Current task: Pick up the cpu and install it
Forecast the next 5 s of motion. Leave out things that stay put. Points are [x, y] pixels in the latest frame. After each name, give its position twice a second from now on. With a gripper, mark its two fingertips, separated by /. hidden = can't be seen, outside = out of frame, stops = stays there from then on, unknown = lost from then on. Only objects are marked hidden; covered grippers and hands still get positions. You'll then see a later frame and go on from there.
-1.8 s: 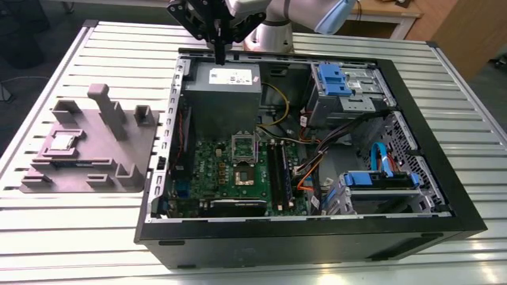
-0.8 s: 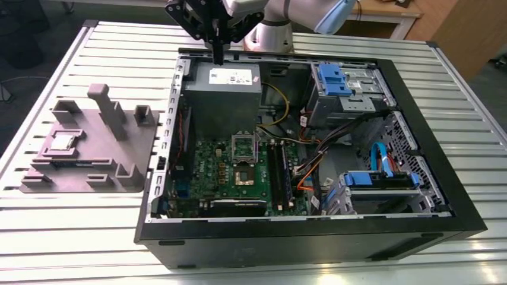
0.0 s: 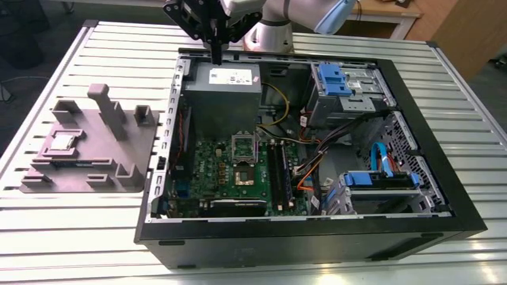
gripper: [219, 64]/[219, 64] [218, 64]/[218, 64] [218, 64]/[218, 64] [216, 64]/[216, 64] [214, 64]/[214, 64] [212, 63]/[212, 63] [211, 63]/[211, 63] [210, 63]/[210, 63] [209, 64]/[209, 64] stops

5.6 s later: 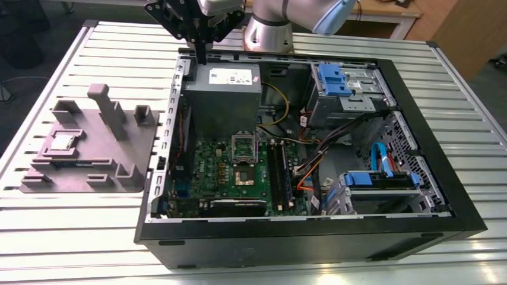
gripper: [204, 64]/[204, 64] [202, 64]/[202, 64] [200, 64]/[200, 64] [198, 64]/[198, 64] [196, 64]/[196, 64] [193, 64]/[193, 64] [189, 64]/[189, 64] [186, 64]/[186, 64] [184, 64]/[184, 64] [181, 64]/[181, 64] [179, 64]/[179, 64]

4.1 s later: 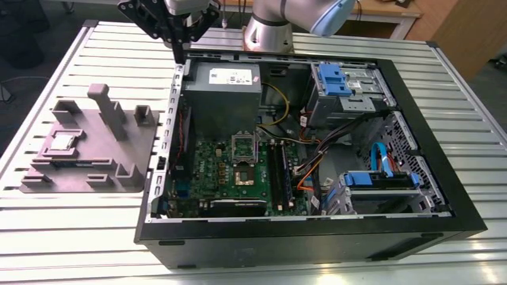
gripper: [183, 64]/[183, 64] [181, 64]/[181, 64] [178, 64]/[178, 64] [176, 64]/[176, 64] [175, 64]/[175, 64] [173, 64]/[173, 64] [171, 64]/[171, 64] [169, 64]/[169, 64] [168, 64]/[168, 64] stops

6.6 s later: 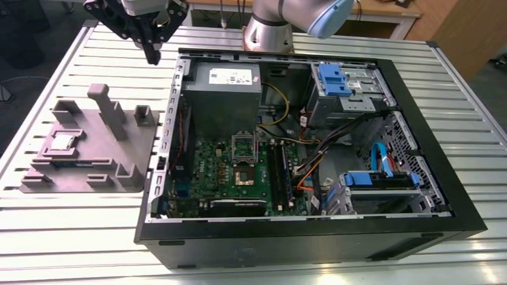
gripper: [157, 65]/[156, 65] [154, 65]/[154, 65] [152, 65]/[152, 65] [149, 65]/[149, 65] [146, 65]/[146, 65] [144, 65]/[143, 65] [141, 65]/[141, 65] [138, 65]/[138, 65] [135, 65]/[135, 65] [132, 65]/[132, 65] [130, 65]/[130, 65]

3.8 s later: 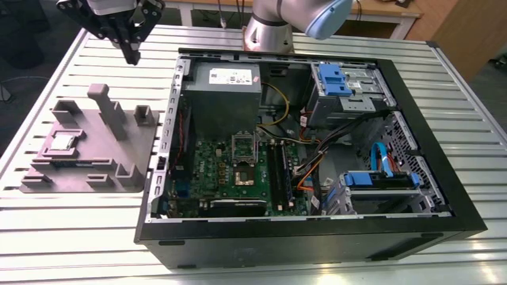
gripper: [136, 65]/[136, 65] [133, 65]/[133, 65] [131, 65]/[131, 65] [128, 65]/[128, 65] [126, 65]/[126, 65] [123, 65]/[123, 65] [121, 66]/[120, 66] [118, 66]/[118, 66] [115, 66]/[115, 66] [112, 66]/[112, 66] [109, 66]/[109, 66]

